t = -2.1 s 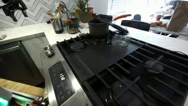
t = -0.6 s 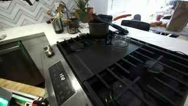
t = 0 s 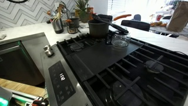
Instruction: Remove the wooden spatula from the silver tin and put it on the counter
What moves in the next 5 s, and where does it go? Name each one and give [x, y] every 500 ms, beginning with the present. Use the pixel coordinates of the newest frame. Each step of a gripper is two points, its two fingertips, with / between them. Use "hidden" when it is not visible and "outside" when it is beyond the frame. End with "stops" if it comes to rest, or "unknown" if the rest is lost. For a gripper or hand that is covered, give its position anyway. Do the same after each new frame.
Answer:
wooden spatula: [59, 18] [59, 18] [59, 18] [59, 18] [59, 18] [59, 18] [59, 18] [59, 16] [59, 13] [56, 9] [52, 5]
gripper: outside outside outside/[51, 0] [58, 2]/[56, 2] [61, 3]/[59, 3] [62, 4]/[60, 4] [62, 4]/[61, 4] [61, 3]/[61, 3] outside outside outside

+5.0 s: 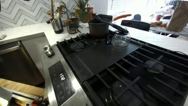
wooden spatula: [52, 5] [49, 4] [48, 4] [49, 5] [53, 11] [57, 19] [59, 26] [62, 29] [65, 31] [65, 32] [65, 33]
gripper: outside outside outside outside outside [65, 8]/[65, 8] [69, 16]/[69, 16] [74, 21]/[74, 21] [75, 22]/[75, 22] [76, 22]/[76, 22] [76, 27]/[76, 27]

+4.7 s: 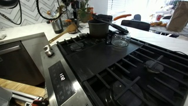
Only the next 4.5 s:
wooden spatula: [65, 32] [65, 34] [65, 36] [66, 36] [66, 35] [66, 37] [65, 39] stops
gripper: [76, 24]/[76, 24] [77, 29]/[77, 29] [78, 31]/[78, 31] [79, 30]/[79, 30] [80, 31]/[80, 31] [80, 32]/[80, 31] [80, 29]/[80, 28] [75, 24]/[75, 23] [71, 14]/[70, 15] [71, 6]/[69, 9]

